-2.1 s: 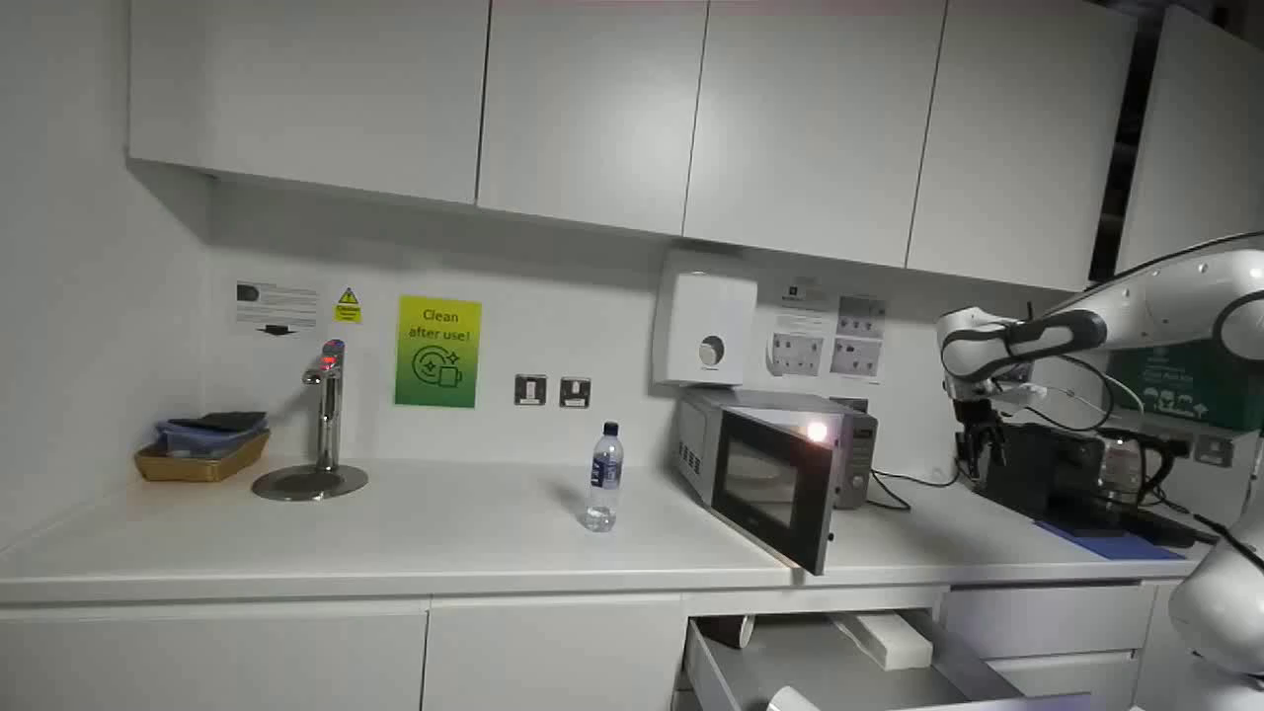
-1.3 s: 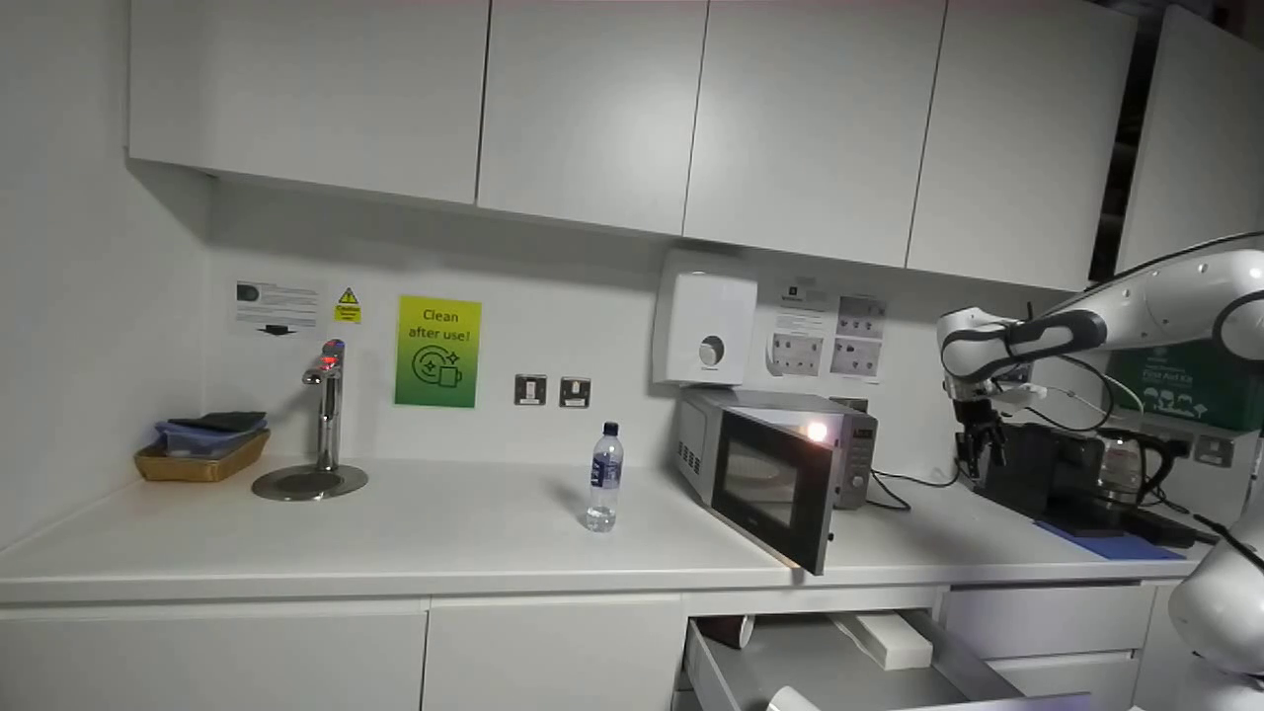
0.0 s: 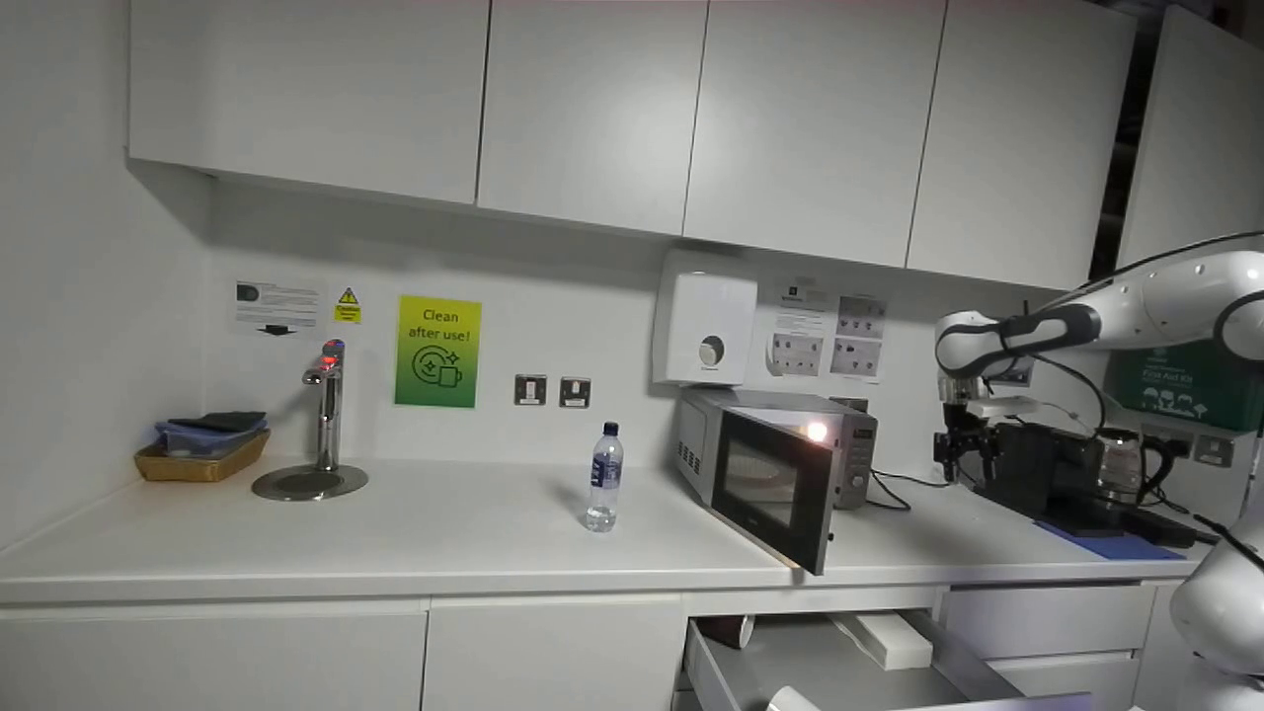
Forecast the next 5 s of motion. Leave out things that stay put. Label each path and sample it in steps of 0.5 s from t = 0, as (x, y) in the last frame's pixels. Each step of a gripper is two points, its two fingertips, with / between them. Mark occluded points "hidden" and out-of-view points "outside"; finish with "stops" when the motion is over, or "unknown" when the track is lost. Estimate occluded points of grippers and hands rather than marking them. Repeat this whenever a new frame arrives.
gripper: (988, 479)/(953, 484) (976, 486)/(938, 486) (956, 490)/(917, 485) (934, 489)/(893, 476) (917, 484)/(877, 468) (897, 474)/(858, 453) (886, 472)/(850, 447) (882, 468)/(850, 439) (882, 468)/(850, 439) (879, 473)/(847, 444) (871, 479)/(842, 449)

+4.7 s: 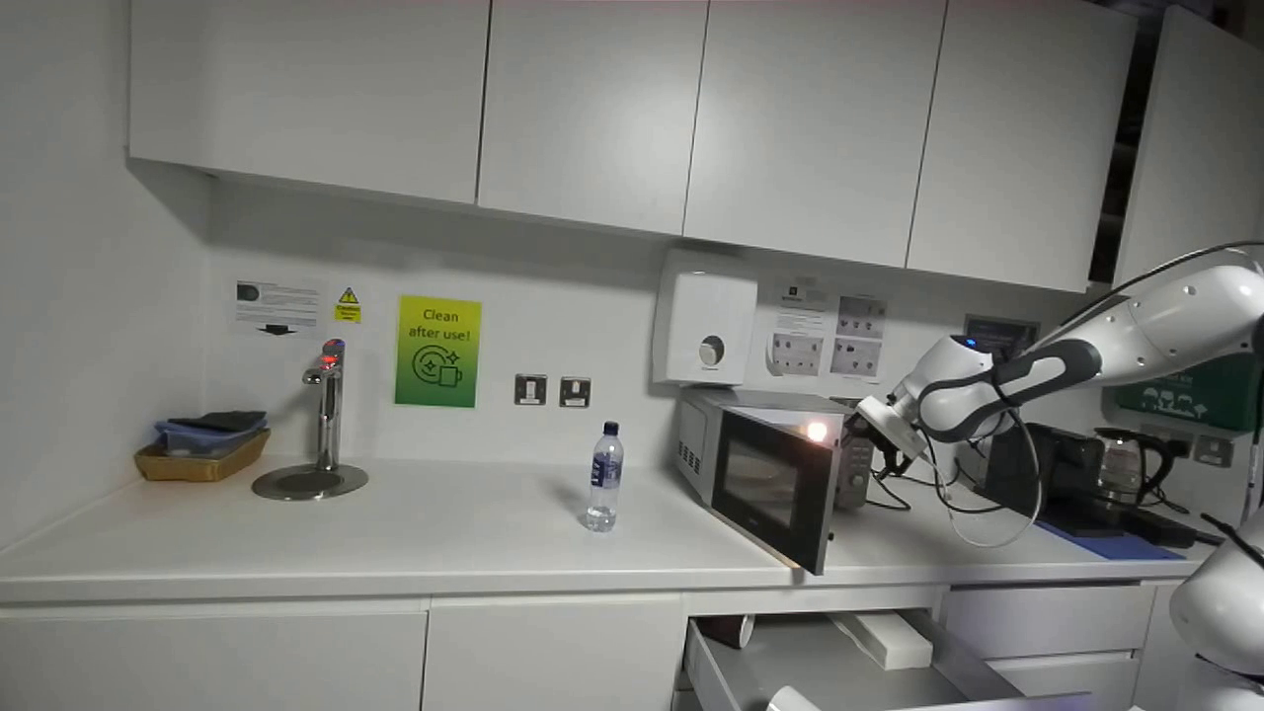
gripper: (875, 476)/(844, 447) (872, 480)/(843, 450) (865, 478)/(835, 450) (858, 479)/(826, 454) (859, 482)/(827, 462) (840, 481)/(809, 463) (828, 481)/(799, 468) (822, 481)/(795, 470) (812, 474)/(787, 465) (809, 479)/(785, 471) (806, 483)/(783, 477)

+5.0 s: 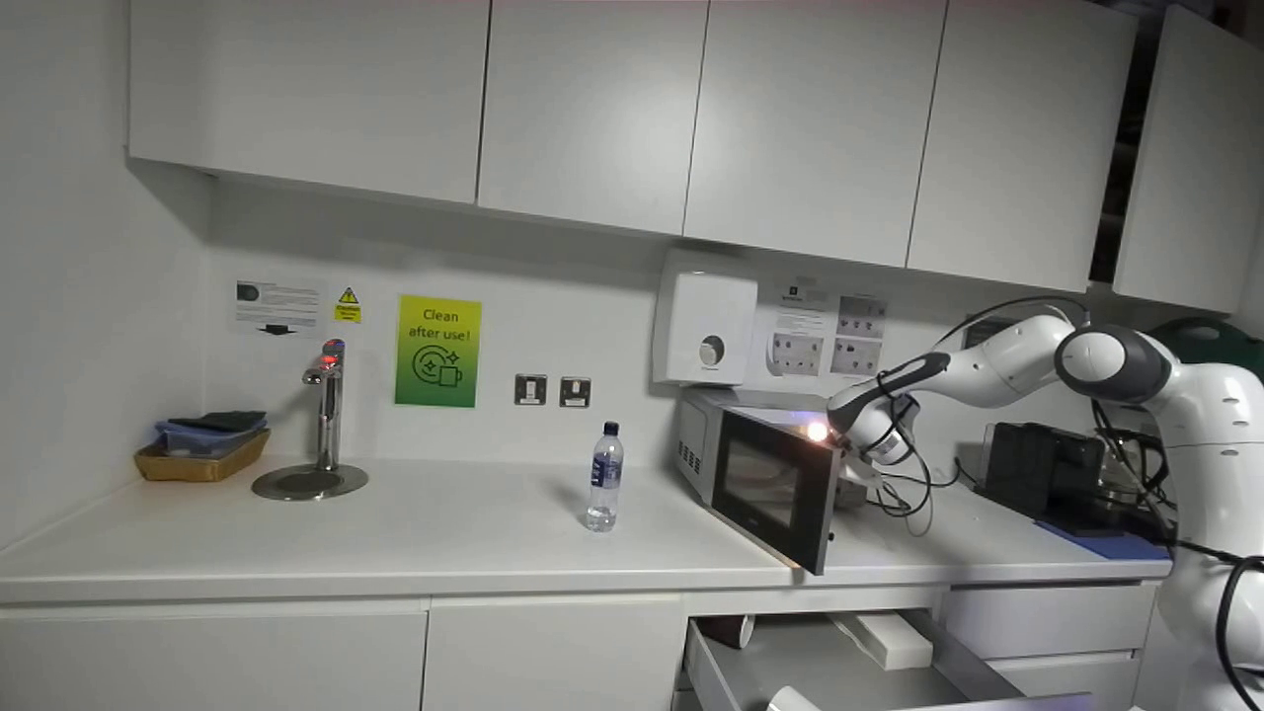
gripper: (806, 483)/(783, 477) (805, 486)/(782, 480) (805, 482)/(782, 476) (801, 479)/(775, 472) (796, 480)/(770, 470) (798, 473)/(772, 460) (803, 472)/(776, 457) (799, 476)/(773, 458) (791, 471)/(767, 451) (784, 473)/(761, 451) (781, 474)/(759, 451)

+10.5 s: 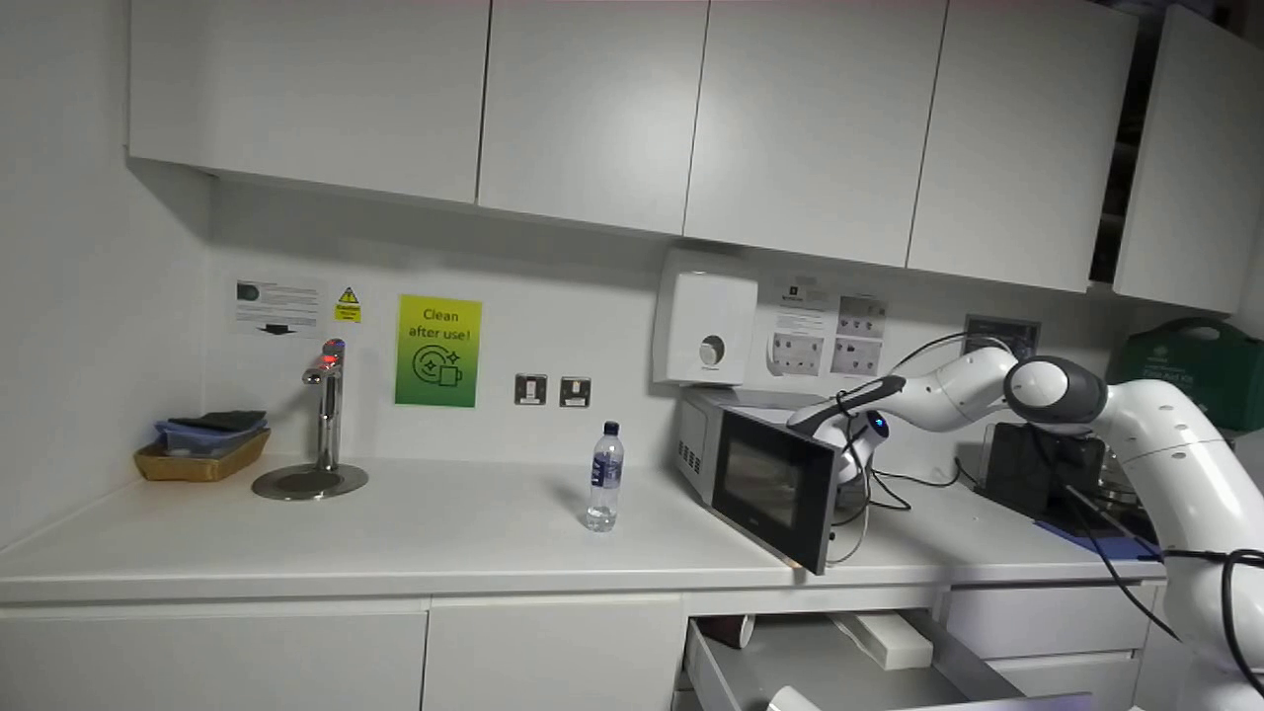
gripper: (778, 479)/(766, 447) (775, 477)/(768, 456) (776, 480)/(768, 458) (773, 480)/(768, 465) (770, 480)/(764, 465) (767, 479)/(764, 470) (767, 477)/(767, 476) (765, 476)/(765, 475) (766, 475)/(765, 474) (773, 471)/(772, 470) (778, 470)/(778, 469)

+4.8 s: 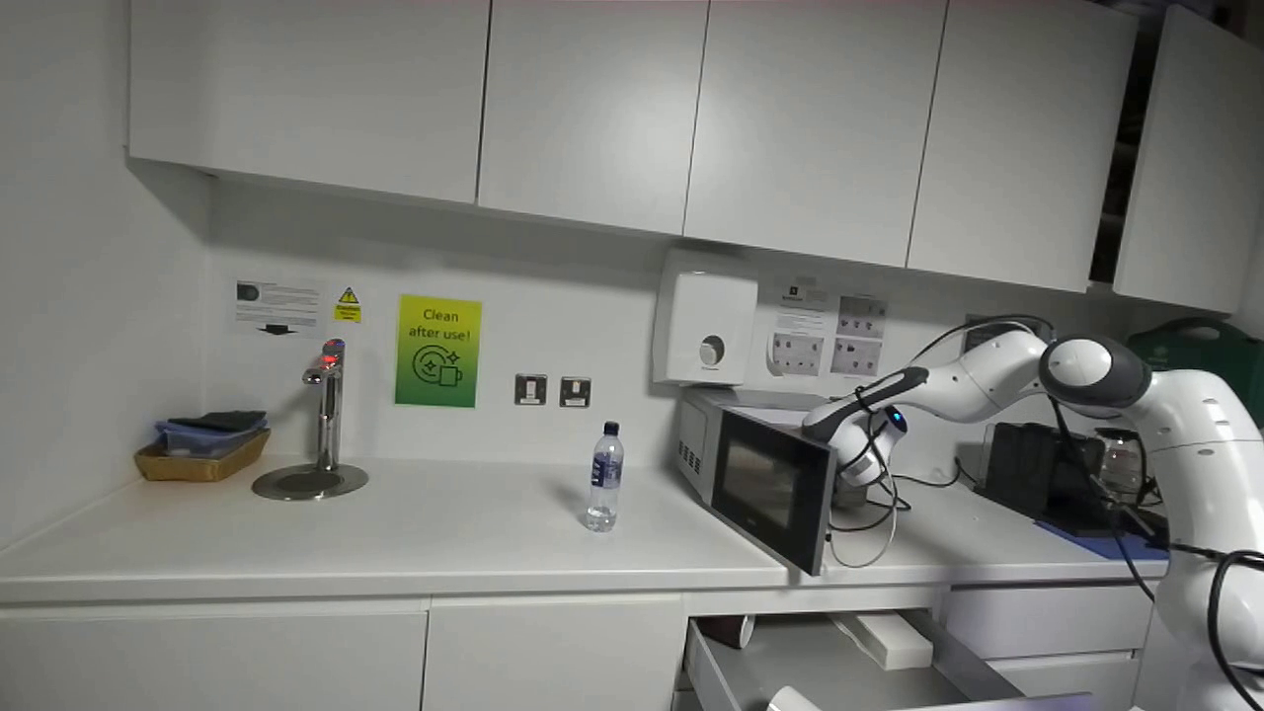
gripper: (776, 469)/(776, 468) (782, 471)/(781, 470) (785, 463)/(784, 462) (788, 461)/(787, 460) (788, 461)/(787, 460) (787, 467)/(786, 466) (787, 469)/(786, 468) (792, 470)/(791, 469) (804, 467)/(804, 466) (821, 464)/(820, 463) (827, 455)/(827, 454)

